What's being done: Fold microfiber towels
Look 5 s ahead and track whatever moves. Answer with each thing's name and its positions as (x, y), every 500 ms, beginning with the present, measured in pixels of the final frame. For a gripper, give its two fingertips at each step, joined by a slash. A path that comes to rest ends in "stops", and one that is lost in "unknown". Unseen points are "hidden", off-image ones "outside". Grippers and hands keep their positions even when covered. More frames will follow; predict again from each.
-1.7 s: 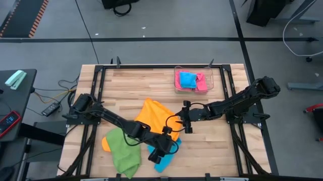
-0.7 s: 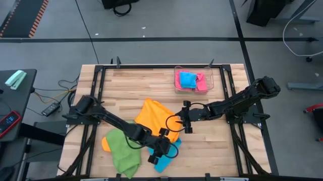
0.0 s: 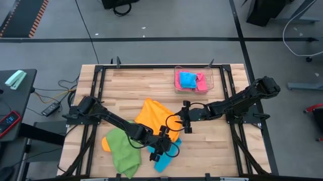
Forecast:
robot's left gripper: (171, 143)/(168, 150) (176, 135)/(173, 142) (175, 134)/(174, 140) (176, 133)/(174, 141) (173, 144)/(171, 151) (173, 145)/(171, 154) (175, 145)/(172, 154) (175, 145)/(173, 153) (174, 145)/(172, 153) (174, 139)/(173, 147) (171, 138)/(170, 145)
robot's right gripper: (175, 121)/(175, 115) (178, 118)/(178, 112) (177, 108)/(177, 102) (177, 111)/(176, 105) (174, 114)/(173, 107) (174, 117)/(173, 111) (173, 118)/(173, 111) (174, 118)/(173, 111) (176, 117)/(175, 110) (178, 118)/(176, 112) (179, 126)/(177, 119)

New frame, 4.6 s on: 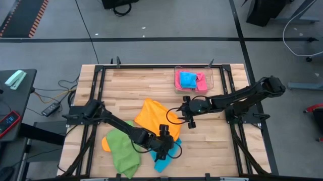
robot's left gripper: (173, 137)/(172, 145) (170, 138)/(169, 145) (169, 136)/(169, 143) (169, 137)/(169, 137) (161, 134)/(161, 134) (151, 129)/(151, 130) (149, 127)/(149, 128) (149, 126)/(149, 127) (153, 131)/(153, 132) (151, 136)/(151, 136) (151, 130)/(151, 131)
robot's right gripper: (178, 118)/(176, 111) (179, 128)/(177, 121) (179, 128)/(177, 121) (180, 128)/(177, 121) (181, 130)/(180, 122) (178, 132)/(177, 124) (174, 133)/(172, 125) (172, 127)/(171, 123) (174, 134)/(174, 134) (174, 135)/(174, 134) (177, 133)/(177, 133)

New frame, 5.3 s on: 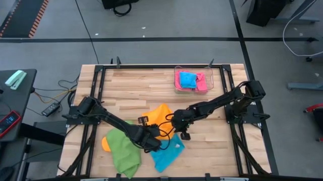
robot's left gripper: (150, 130)/(151, 131) (146, 125)/(147, 128) (144, 124)/(145, 128) (143, 124)/(143, 128) (150, 129)/(151, 132) (150, 128)/(151, 131) (150, 129)/(150, 131) (150, 129)/(150, 131) (150, 129)/(150, 131) (150, 129)/(151, 131) (151, 134)/(151, 137)
robot's right gripper: (175, 133)/(174, 132) (173, 130)/(173, 130) (173, 128)/(173, 128) (173, 127)/(173, 127) (173, 127)/(173, 127) (175, 127)/(174, 124) (175, 136)/(172, 128) (175, 140)/(171, 132) (169, 127)/(168, 119) (167, 109)/(168, 101) (170, 119)/(169, 111)

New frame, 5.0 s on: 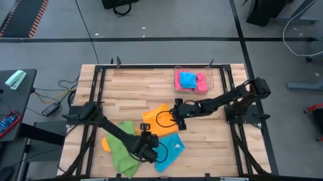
orange microfiber towel: (160, 121) (160, 121) (160, 121) (160, 121) (159, 121) (159, 121) (159, 122) (162, 124) (164, 126) (166, 127) (167, 128)
robot's left gripper: (151, 134)/(151, 137) (154, 135)/(154, 142) (153, 133)/(154, 139) (152, 135)/(152, 135) (153, 133)/(153, 133) (153, 133)/(153, 133) (154, 134)/(154, 135) (155, 133)/(156, 135) (159, 129)/(160, 131) (162, 131)/(163, 132) (162, 137)/(162, 137)
robot's right gripper: (170, 119)/(169, 111) (171, 122)/(171, 115) (172, 130)/(169, 122) (172, 135)/(170, 127) (169, 137)/(167, 130) (165, 135)/(163, 127) (165, 130)/(164, 128) (170, 132)/(170, 132) (175, 135)/(174, 134) (179, 136)/(179, 135) (176, 134)/(176, 133)

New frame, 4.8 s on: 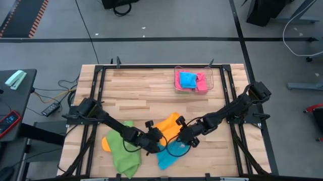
robot's left gripper: (162, 134)/(162, 135) (162, 138)/(162, 139) (161, 137)/(161, 138) (158, 137)/(158, 138) (158, 136)/(158, 137) (158, 137)/(158, 138) (154, 134)/(154, 135) (159, 131)/(159, 131) (161, 129)/(161, 129) (157, 128)/(157, 128) (156, 128)/(156, 128)
robot's right gripper: (178, 135)/(178, 134) (176, 134)/(176, 134) (175, 132)/(175, 132) (176, 133)/(175, 132) (174, 129)/(173, 129) (171, 127)/(171, 127) (170, 127)/(169, 127) (169, 124)/(169, 124) (170, 126)/(169, 122) (170, 117)/(169, 113) (171, 118)/(169, 114)

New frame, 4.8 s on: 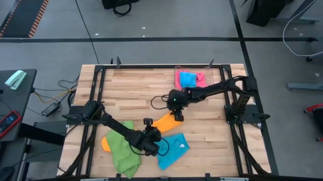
robot's right gripper: (170, 115)/(170, 111) (170, 128)/(167, 123) (169, 134)/(164, 126) (168, 134)/(164, 126) (169, 133)/(165, 125) (171, 130)/(167, 123) (172, 130)/(167, 123) (167, 132)/(163, 126) (167, 124)/(163, 118) (166, 123)/(163, 119) (166, 123)/(166, 122)

